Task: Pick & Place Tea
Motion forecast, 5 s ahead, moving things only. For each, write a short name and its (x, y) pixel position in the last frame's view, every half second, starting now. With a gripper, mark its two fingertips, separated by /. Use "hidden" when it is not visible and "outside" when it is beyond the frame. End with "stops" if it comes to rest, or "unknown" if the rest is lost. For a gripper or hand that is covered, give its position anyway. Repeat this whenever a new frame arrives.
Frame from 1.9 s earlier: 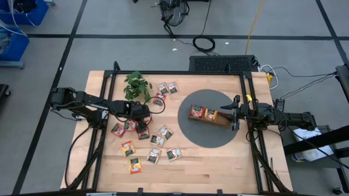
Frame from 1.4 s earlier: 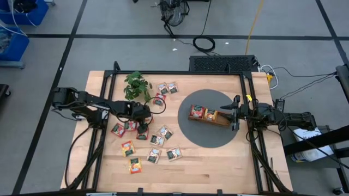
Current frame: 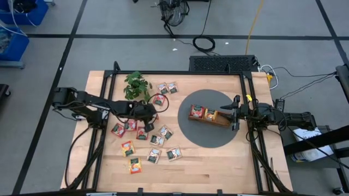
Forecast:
yellow tea packet: (153, 116) (164, 113) (170, 109) (172, 106) (172, 105) (182, 100) (189, 101) (188, 103) (181, 100) stops
robot's left gripper: (155, 117)/(155, 117) (166, 113)/(166, 113) (170, 112)/(170, 112) (172, 106)/(172, 106) (173, 104)/(173, 105) (182, 98)/(182, 98) (190, 97)/(190, 97) (189, 100)/(189, 100) (183, 98)/(183, 98) (183, 100)/(183, 100) (182, 102)/(182, 102)
robot's right gripper: (220, 113)/(220, 107) (220, 113)/(220, 107) (220, 113)/(220, 107) (220, 112)/(221, 107) (222, 111)/(221, 106) (220, 106)/(221, 101) (213, 107)/(214, 102) (201, 102)/(202, 98) (194, 102)/(195, 97) (187, 103)/(189, 95) (183, 107)/(185, 98)

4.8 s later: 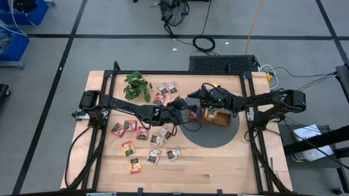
yellow tea packet: (179, 101) (181, 103) (181, 104) (182, 105) (182, 106) (182, 107) (182, 107) (183, 102) (187, 100) (202, 99) (208, 104)
robot's left gripper: (182, 101)/(182, 101) (183, 103)/(182, 103) (183, 105)/(183, 105) (184, 106)/(184, 106) (184, 105)/(184, 106) (184, 108)/(183, 109) (185, 102)/(183, 109) (185, 103)/(183, 114) (173, 93)/(174, 108) (151, 82)/(153, 97) (151, 81)/(155, 95)
robot's right gripper: (184, 105)/(187, 96) (182, 108)/(182, 100) (183, 108)/(183, 104) (183, 108)/(183, 108) (183, 108)/(183, 108) (183, 109)/(183, 109) (183, 109)/(183, 109) (184, 104)/(184, 104) (189, 102)/(189, 102) (203, 102)/(203, 102) (208, 107)/(209, 107)

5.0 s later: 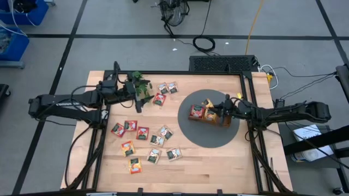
yellow tea packet: (208, 104) (209, 108) (210, 112) stops
robot's right gripper: (208, 107)/(209, 107) (210, 112)/(210, 112) (212, 116)/(212, 116) (211, 117)/(212, 115) (210, 117)/(211, 112) (209, 115)/(210, 110) (207, 118)/(207, 117) (211, 120)/(211, 120) (214, 122)/(214, 122) (212, 117)/(212, 117) (205, 114)/(205, 114)

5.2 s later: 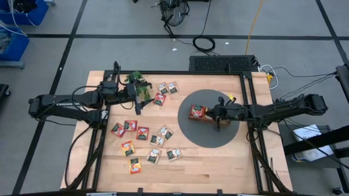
robot's left gripper: (153, 84)/(156, 98) (153, 83)/(156, 98) (153, 84)/(156, 98) (153, 85)/(156, 98) (153, 93)/(156, 105) (153, 92)/(158, 103) (157, 94)/(163, 104) (156, 95)/(164, 103) (155, 97)/(163, 104) (157, 102)/(160, 104) (158, 104)/(159, 105)
robot's right gripper: (203, 113)/(203, 113) (205, 113)/(205, 112) (205, 114)/(206, 110) (205, 114)/(206, 110) (206, 114)/(206, 110) (211, 112)/(212, 108) stops

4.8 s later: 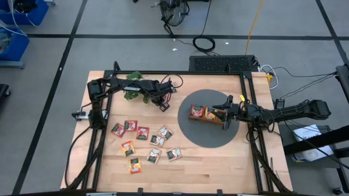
robot's left gripper: (159, 104)/(159, 104) (157, 101)/(161, 106) (155, 94)/(164, 99) (157, 96)/(166, 100) (152, 97)/(162, 102) (152, 98)/(160, 102) (154, 99)/(158, 102) (156, 102)/(157, 102) (160, 101)/(160, 101) (165, 104)/(164, 105) (168, 96)/(167, 96)

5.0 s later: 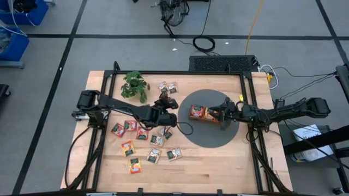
red tea packet: (164, 96) (170, 103) (176, 111) (178, 112) (179, 112) (179, 112) (179, 112) (179, 113) (182, 111) (190, 109) (198, 107)
robot's left gripper: (168, 96)/(167, 96) (174, 101)/(173, 101) (182, 112)/(181, 112) (181, 112)/(181, 112) (183, 112)/(182, 112) (184, 113)/(183, 112) (184, 113)/(183, 112) (183, 115)/(182, 115) (182, 113)/(181, 113) (163, 88)/(164, 90) (154, 78)/(155, 80)
robot's right gripper: (208, 112)/(209, 108) (198, 110)/(199, 106) (186, 111)/(187, 107) (184, 118)/(184, 109) (183, 118)/(183, 110) (183, 117)/(182, 112) (183, 114)/(183, 114) (183, 114)/(183, 114) (183, 114)/(183, 114) (195, 110)/(195, 109) (201, 110)/(201, 110)

